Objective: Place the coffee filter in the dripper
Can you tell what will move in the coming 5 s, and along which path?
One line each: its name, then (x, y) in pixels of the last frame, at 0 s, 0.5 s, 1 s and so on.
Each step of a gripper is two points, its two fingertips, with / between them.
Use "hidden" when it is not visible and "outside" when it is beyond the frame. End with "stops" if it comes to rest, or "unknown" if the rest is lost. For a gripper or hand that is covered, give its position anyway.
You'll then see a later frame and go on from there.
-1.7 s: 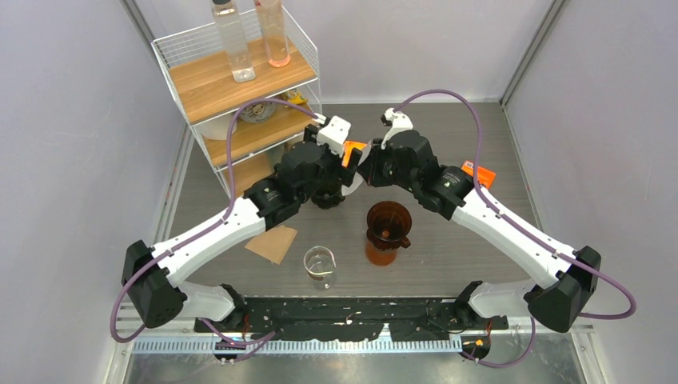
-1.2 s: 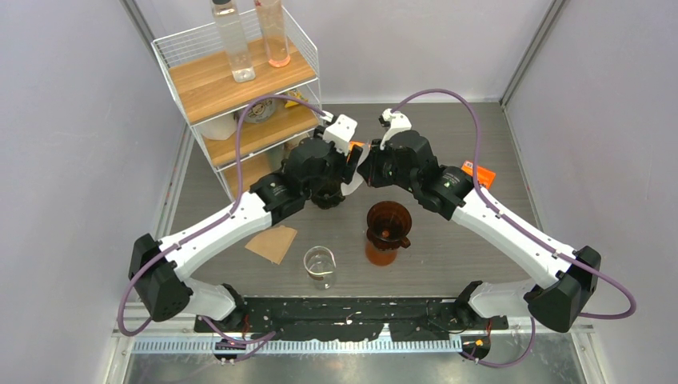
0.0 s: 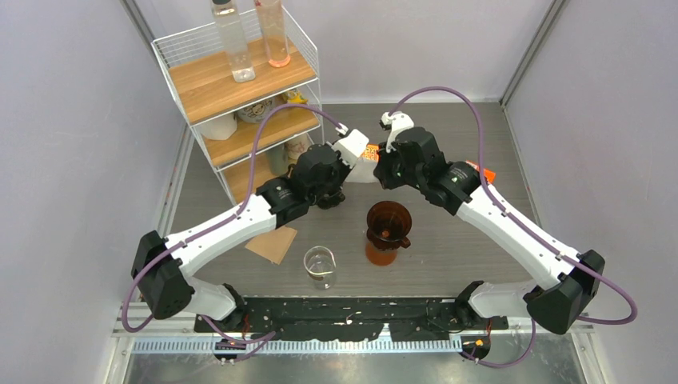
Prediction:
white paper coffee filter: (361, 167) (375, 170) (388, 174) (398, 202) (400, 221) (394, 218) (389, 216) (391, 217) (391, 217) stops
robot's left gripper: (342, 159)/(346, 162) (333, 152)/(354, 169) (326, 158)/(352, 185) (318, 151)/(344, 171) stops
robot's right gripper: (376, 172)/(377, 172) (380, 173)/(381, 173) (399, 173)/(400, 173) (412, 209)/(413, 209) (407, 218)/(408, 218) (399, 217)/(401, 217) (402, 217)/(403, 217) (401, 219)/(402, 219) (401, 219)/(405, 218) (399, 213)/(408, 211) (401, 201)/(411, 199)

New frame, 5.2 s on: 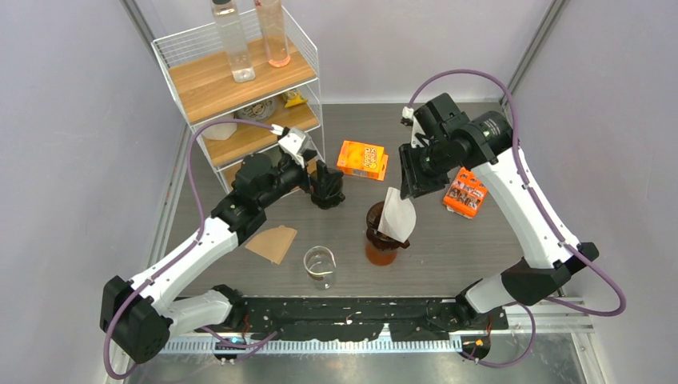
robot's right gripper: (402, 197)/(412, 195) (397, 217)/(401, 216) (389, 219)/(392, 218) (390, 216)/(392, 216) (388, 220)/(390, 219) (387, 222)/(389, 222) (386, 225)/(388, 225) stops

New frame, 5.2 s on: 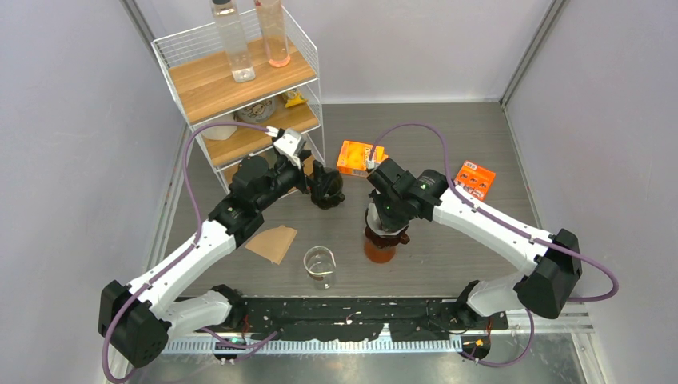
robot's right gripper: (383, 227)/(385, 227) (378, 231)/(379, 231) (377, 230)/(381, 229) (377, 228)/(387, 226) (376, 226)/(389, 223) (375, 225)/(391, 221) (380, 225)/(391, 222) (380, 223)/(392, 221) (382, 209)/(396, 206) (414, 161)/(451, 162) (440, 164)/(472, 176)

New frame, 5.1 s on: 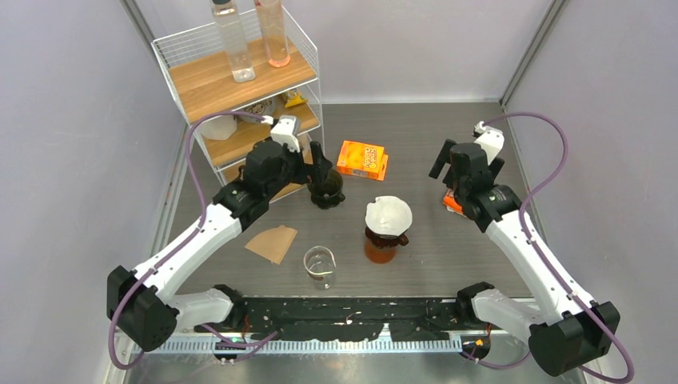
dark green dripper: (327, 189) (327, 189) (327, 189) (325, 187) (322, 187) (321, 187) (322, 182) (325, 173) (324, 197) (324, 227) (323, 241)
robot's left gripper: (302, 159)/(331, 163) (328, 189)/(358, 193) (328, 197)/(354, 194) (323, 198)/(347, 193) (317, 197)/(336, 193) (320, 196)/(326, 194) (320, 194)/(322, 194) (322, 188)/(325, 188) (300, 224)/(303, 225) (302, 260)/(304, 262) (307, 254)/(309, 256)

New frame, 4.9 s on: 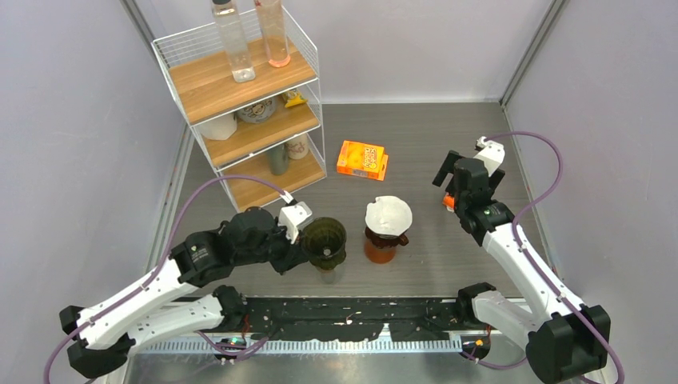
robot's left gripper: (306, 254)/(308, 257) (311, 252)/(313, 255) (308, 250)/(310, 253) (305, 248)/(311, 257) (299, 241)/(317, 265) (295, 238)/(316, 266) (276, 224)/(302, 249) (236, 200)/(273, 200) (246, 240)/(277, 229) (256, 254)/(281, 240) (257, 258)/(277, 247)

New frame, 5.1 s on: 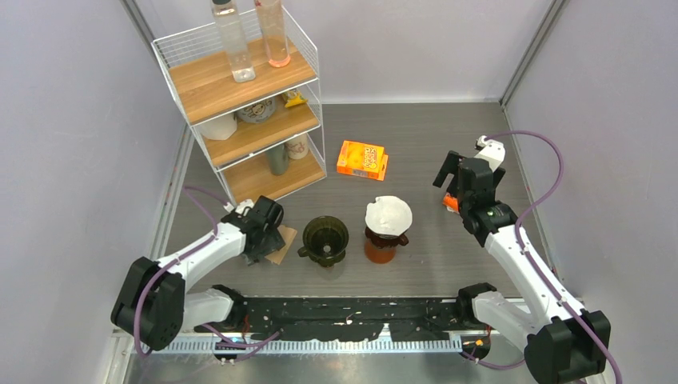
brown paper coffee filter: (272, 244) (273, 245) (278, 240) (292, 226) (290, 229) (287, 232) (287, 232) (287, 232) (286, 232) (286, 231) hidden
robot's left gripper: (258, 258)/(276, 247) (259, 257)/(273, 250) (266, 249)/(274, 245) (281, 234)/(283, 233) (279, 236)/(280, 236) (265, 241)/(278, 235) (269, 242)/(296, 235) (271, 240)/(296, 236) (277, 238)/(291, 235) (277, 237)/(283, 236) (271, 219)/(276, 218)

